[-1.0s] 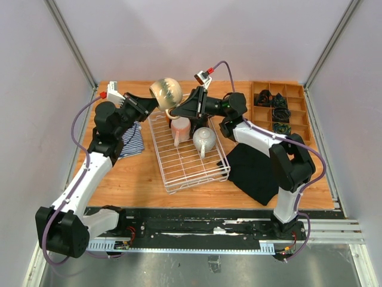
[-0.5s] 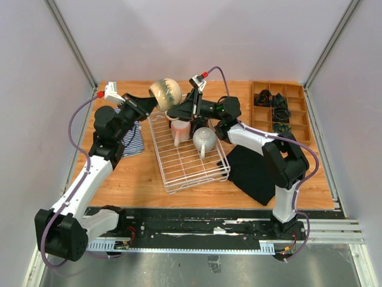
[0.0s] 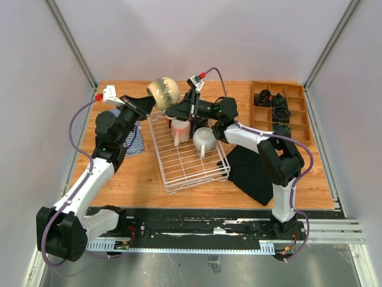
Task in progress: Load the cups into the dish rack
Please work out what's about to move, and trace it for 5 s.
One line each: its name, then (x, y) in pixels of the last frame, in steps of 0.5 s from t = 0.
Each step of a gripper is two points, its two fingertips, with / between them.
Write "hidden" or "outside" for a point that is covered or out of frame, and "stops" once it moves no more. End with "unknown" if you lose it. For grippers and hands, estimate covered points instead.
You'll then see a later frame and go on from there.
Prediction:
beige round mug: (164, 94) (162, 93) (165, 105) (178, 120) (191, 137) (187, 141) (186, 144) hidden hidden hidden hidden
robot's left gripper: (156, 97)/(156, 96) (154, 95)/(155, 95) (148, 108)/(159, 104) (124, 111)/(136, 102) (128, 115)/(138, 104) (130, 118)/(140, 107) (128, 116)/(139, 105) (127, 113)/(138, 102) (125, 114)/(137, 104) (125, 118)/(137, 108) (126, 122)/(138, 113)
robot's right gripper: (164, 112)/(163, 114) (163, 111)/(162, 112) (166, 121)/(166, 122) (183, 136)/(185, 136) (194, 155)/(197, 154) (189, 157)/(193, 157) (186, 159)/(189, 159) (184, 163)/(188, 164) (185, 166)/(188, 167) (181, 165)/(192, 166) (181, 163)/(192, 165)

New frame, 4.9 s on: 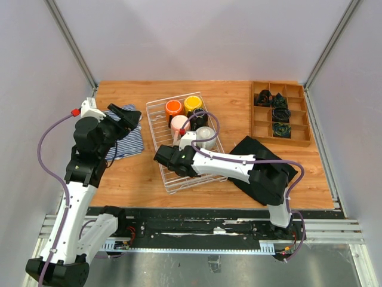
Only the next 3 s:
robot's left gripper: (127, 121)/(139, 111) (126, 139)/(140, 130) (118, 150)/(136, 140) (114, 145)/(134, 141) (118, 145)/(137, 143) (118, 139)/(137, 139) (118, 139)/(138, 139)
robot's right gripper: (181, 164)/(192, 165) (186, 155)/(199, 156) (219, 147)/(241, 147) (255, 138)/(281, 138) (263, 142)/(286, 144) (262, 150)/(283, 150) (262, 147)/(283, 147)

